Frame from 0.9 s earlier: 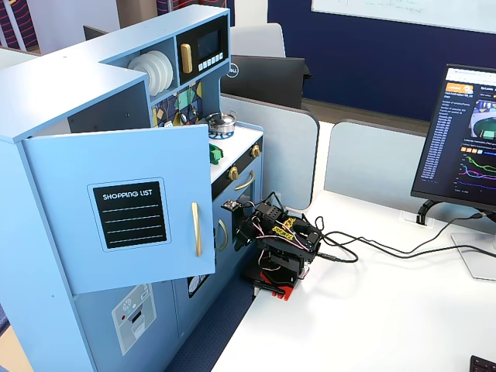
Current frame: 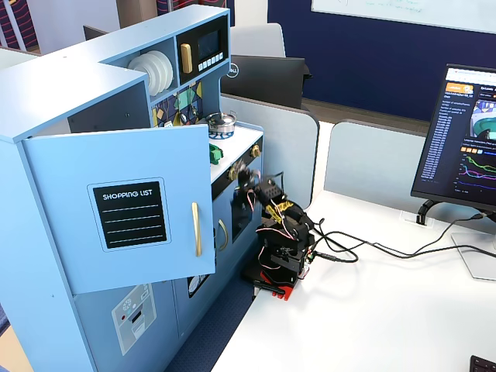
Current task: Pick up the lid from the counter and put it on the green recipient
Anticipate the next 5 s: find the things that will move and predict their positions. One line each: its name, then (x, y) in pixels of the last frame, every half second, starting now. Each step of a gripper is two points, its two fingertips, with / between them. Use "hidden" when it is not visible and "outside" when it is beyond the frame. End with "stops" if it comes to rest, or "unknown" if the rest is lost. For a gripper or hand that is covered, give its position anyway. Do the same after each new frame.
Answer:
green lid: (208, 151) (208, 151) (208, 151) (208, 151) (208, 151) (206, 149) (203, 144) (193, 138) (183, 132) hidden hidden
black robot gripper: (232, 204)/(234, 203) (211, 162)/(214, 160) (206, 164)/(214, 160) (204, 161)/(214, 155) (202, 158)/(212, 152) (201, 154)/(209, 149) (201, 148)/(205, 146) (195, 142)/(199, 140) (189, 136)/(193, 134) (188, 148)/(192, 146) (186, 157)/(190, 155)

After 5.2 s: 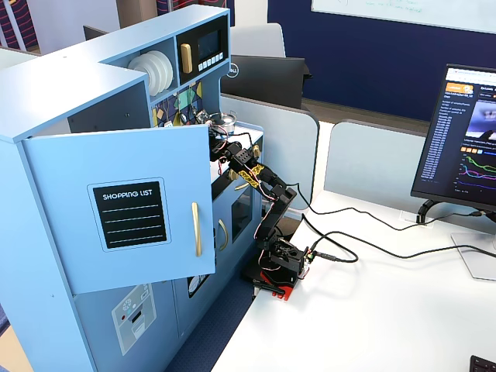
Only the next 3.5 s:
black robot gripper: (184, 157)/(188, 154) (184, 157)/(194, 150) (184, 157)/(195, 150) (190, 148)/(200, 143) (203, 178)/(213, 173) (217, 207)/(225, 204) (235, 246)/(238, 245) (235, 246)/(238, 246)

